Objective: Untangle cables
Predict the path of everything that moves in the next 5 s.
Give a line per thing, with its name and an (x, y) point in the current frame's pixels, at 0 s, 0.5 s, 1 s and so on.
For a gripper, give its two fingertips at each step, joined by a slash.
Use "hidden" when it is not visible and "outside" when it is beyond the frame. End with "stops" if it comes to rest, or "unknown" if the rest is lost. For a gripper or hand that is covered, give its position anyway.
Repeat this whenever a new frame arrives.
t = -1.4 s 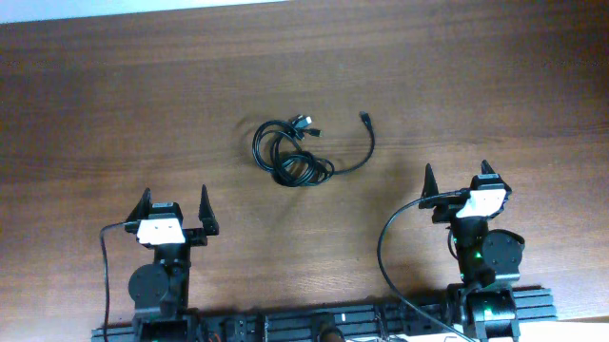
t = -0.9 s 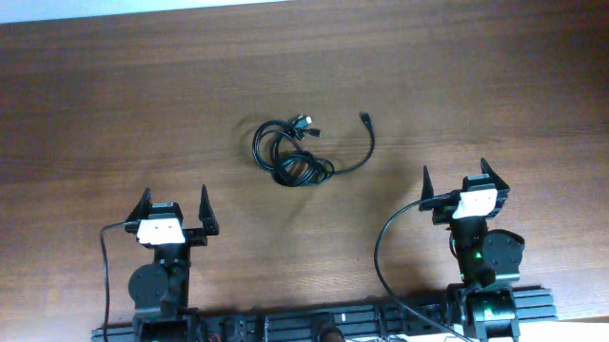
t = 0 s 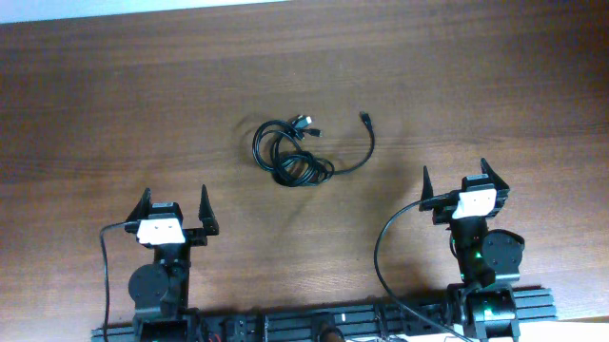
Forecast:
robot's left gripper: (151, 189)/(202, 186) (151, 189)/(202, 186) (151, 189)/(202, 186) (151, 189)/(202, 186) (155, 178)/(209, 181) (157, 182)/(220, 203) (139, 171)/(208, 194) (122, 172)/(192, 183) (156, 202)/(217, 218) (152, 188)/(214, 202) (151, 184)/(212, 196)
robot's right gripper: (426, 169)/(478, 162) (426, 169)/(478, 162) (426, 169)/(478, 162) (426, 169)/(478, 162) (427, 160)/(484, 147) (442, 174)/(507, 152) (473, 189)/(544, 176) (462, 216)/(523, 196) (455, 160)/(497, 158) (363, 145)/(399, 142) (309, 151)/(342, 157)

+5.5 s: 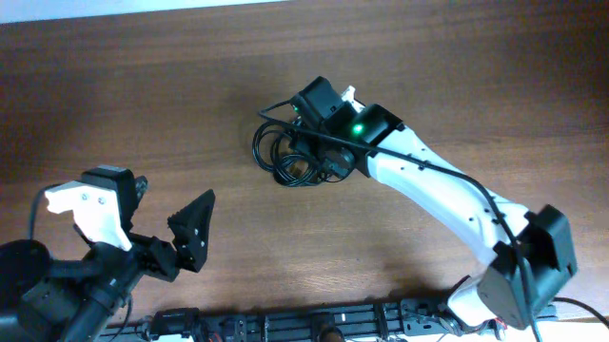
black cable with large plugs: (303, 156) (303, 156) (303, 156) (303, 156) (303, 156) (303, 157) (299, 150) (290, 135) (279, 132) (269, 148) (261, 168)
thin black cable: (293, 158) (293, 158) (293, 158) (293, 158) (293, 158) (293, 159) (293, 152) (291, 137) (286, 131) (282, 139) (276, 154)
short black cable: (297, 162) (297, 162) (297, 162) (297, 162) (297, 162) (297, 164) (297, 156) (295, 141) (292, 133) (291, 136) (287, 146)
robot's left gripper: (149, 179)/(211, 192) (148, 178)/(210, 191) (148, 178)/(210, 191) (148, 177)/(210, 190) (148, 178)/(210, 191) (148, 178)/(210, 191) (148, 178)/(210, 191) (150, 182)/(211, 194) (155, 196)/(214, 206) (161, 213)/(214, 212) (179, 202)/(230, 204)
robot's right gripper: (300, 142)/(326, 161) (300, 161)/(325, 172) (299, 160)/(321, 169) (304, 170)/(313, 173) (303, 169)/(313, 173) (308, 174)/(308, 174) (312, 169)/(312, 170) (305, 139)/(305, 139) (309, 116)/(309, 116) (312, 119)/(312, 119) (295, 139)/(295, 138)

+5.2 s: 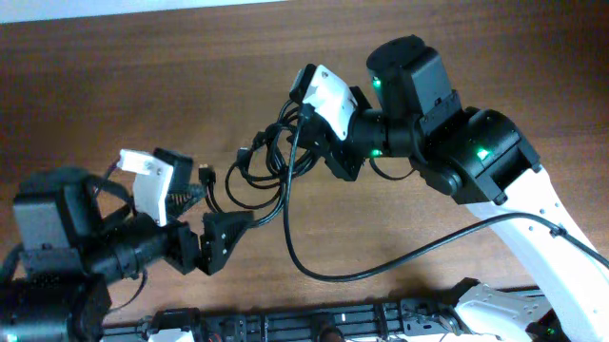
black cable with large plugs: (259, 177) (252, 167) (249, 172) (248, 182) (247, 191) (242, 202) (235, 209) (231, 203) (222, 206) (225, 207) (225, 213)
thin black cable: (274, 161) (269, 148) (264, 154) (261, 165) (260, 173) (257, 184) (252, 190) (247, 184) (240, 189) (240, 193) (239, 201)
short black cable: (285, 152) (277, 142) (272, 149) (268, 161) (266, 168) (265, 178) (260, 183) (255, 176) (247, 182) (247, 186) (246, 192)
robot's left gripper: (207, 191)/(252, 215) (215, 186)/(257, 219) (215, 184)/(256, 216) (205, 185)/(250, 215) (208, 184)/(241, 208) (214, 183)/(242, 205) (229, 176)/(246, 190) (232, 178)/(248, 190) (241, 183)/(241, 183) (240, 190)/(240, 190) (236, 198)/(239, 200)
robot's right gripper: (291, 138)/(291, 138) (282, 129)/(283, 128) (278, 137)/(278, 137) (273, 148)/(274, 148) (271, 158)/(271, 158) (275, 165)/(275, 165) (265, 175)/(265, 175) (261, 164)/(261, 164) (251, 171)/(251, 171) (256, 172)/(268, 161) (269, 154)/(276, 147)

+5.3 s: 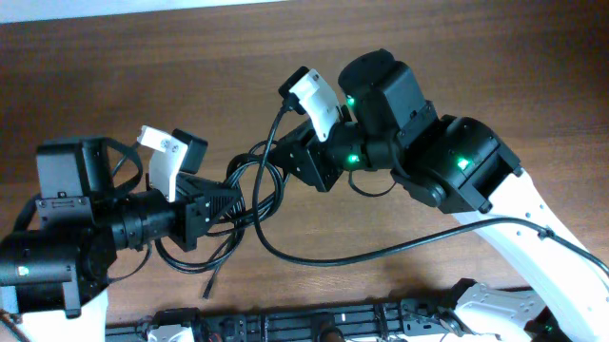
black cable with large plugs: (225, 217) (209, 211) (208, 209) (219, 207) (224, 201) (231, 186) (239, 177) (227, 182) (224, 187) (237, 195) (249, 204)
thin black cable: (238, 205) (222, 203) (220, 201) (229, 200) (232, 196) (238, 183) (249, 171) (225, 164) (215, 171) (225, 186) (230, 198)
short black cable: (245, 195) (227, 190) (226, 189) (236, 187) (238, 183) (243, 169) (248, 161) (221, 156) (211, 162) (218, 182) (219, 201)
robot's left gripper: (238, 193)/(241, 194) (216, 195)/(218, 195) (212, 183)/(214, 184) (235, 183)/(237, 183) (240, 177)/(242, 177) (241, 178)/(243, 178) (229, 188)/(230, 188) (220, 184)/(220, 184) (191, 175)/(194, 175) (200, 161)/(205, 161) (181, 160)/(238, 163)
robot's right gripper: (268, 159)/(278, 149) (286, 132)/(297, 125) (253, 172)/(265, 162) (251, 165)/(251, 165) (252, 143)/(253, 143) (263, 127)/(263, 127) (287, 111)/(287, 111) (318, 117)/(318, 118) (362, 98)/(386, 102) (306, 125)/(321, 119) (304, 144)/(319, 137)

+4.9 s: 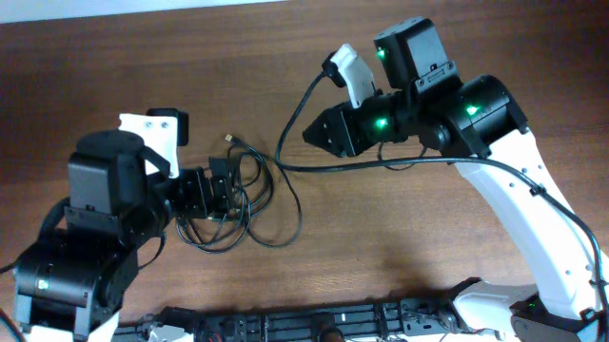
thin black cable: (230, 198) (230, 198) (228, 198) (225, 199) (223, 201) (221, 201) (221, 200) (221, 199) (220, 201) (224, 194) (238, 176)
short black cable: (219, 201) (219, 201) (211, 199) (202, 202) (194, 204) (188, 205) (188, 204) (187, 203) (186, 203) (194, 185) (218, 140)
robot's left gripper: (179, 160)/(237, 162) (170, 161)/(226, 154) (127, 190)/(179, 164) (84, 219)/(134, 178) (63, 235)/(116, 189) (64, 237)/(117, 191) stops
robot's right gripper: (305, 138)/(320, 132) (301, 170)/(318, 161) (275, 208)/(285, 191) (256, 203)/(262, 184) (237, 223)/(235, 204) (231, 242)/(223, 210) (229, 220)/(228, 190) (215, 203)/(216, 168) (214, 208)/(211, 184) (215, 197)/(215, 197) (216, 149)/(216, 149)

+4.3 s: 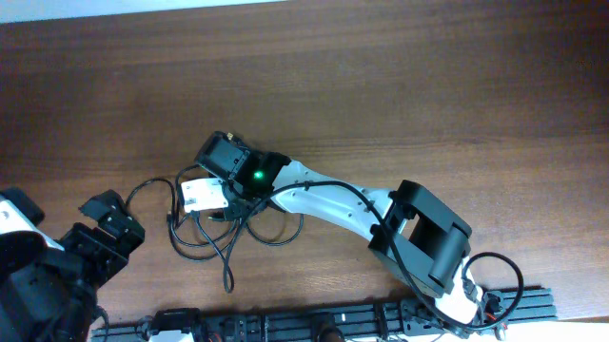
black cable with large plugs: (244, 211) (253, 203) (263, 195) (270, 188) (273, 184) (277, 182) stops
thin black cable: (219, 201) (233, 184) (247, 166) (258, 151) (265, 142) (264, 143) (262, 147) stops
short black cable: (185, 203) (209, 158) (233, 113) (255, 85) (273, 85) (261, 101) (236, 94) (258, 86) (294, 112) (339, 113) (420, 105)
robot's left gripper: (62, 241)/(115, 194) (62, 241)/(115, 194) (62, 241)/(116, 194) (76, 235)/(133, 196) (87, 225)/(148, 195) (93, 224)/(153, 195) (110, 220)/(167, 192) (133, 205)/(188, 184) (138, 200)/(195, 187) (141, 200)/(198, 188) (140, 195)/(198, 183)
robot's right gripper: (215, 201)/(215, 200) (221, 176)/(221, 176) (234, 107)/(234, 107) (320, 40)/(320, 40) (319, 59)/(319, 59) (255, 122)/(255, 122) (205, 97)/(206, 97) (267, 77)/(267, 77) (286, 114)/(286, 114) (347, 62)/(347, 62) (436, 48)/(436, 48)

